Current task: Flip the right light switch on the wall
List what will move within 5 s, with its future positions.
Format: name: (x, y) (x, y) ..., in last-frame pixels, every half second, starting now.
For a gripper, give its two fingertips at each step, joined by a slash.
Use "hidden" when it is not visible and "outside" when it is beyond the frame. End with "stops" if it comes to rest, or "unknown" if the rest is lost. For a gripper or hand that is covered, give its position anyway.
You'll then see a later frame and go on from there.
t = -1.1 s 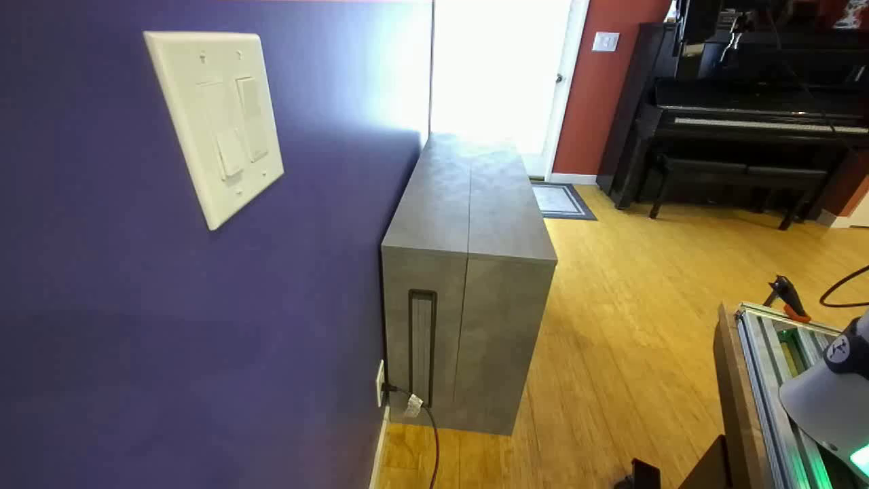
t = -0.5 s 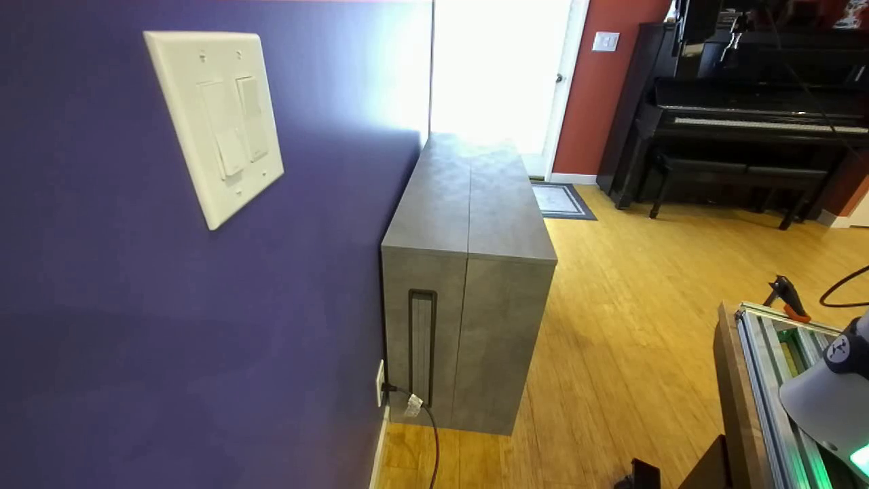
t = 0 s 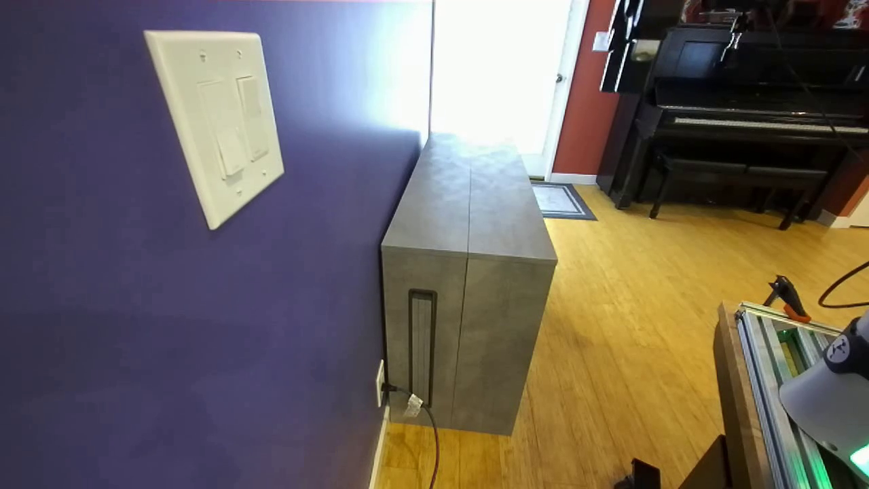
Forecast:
gripper: (612, 90)/(627, 93) (527, 124)/(517, 98) (432, 105)/(413, 81) (378, 76)/(375, 71) (377, 76)/(376, 73) (365, 123)/(364, 123) (315, 121)/(315, 121) (271, 99)/(270, 98) (258, 103)/(258, 102) (347, 108)/(345, 107) (449, 48)/(427, 43)

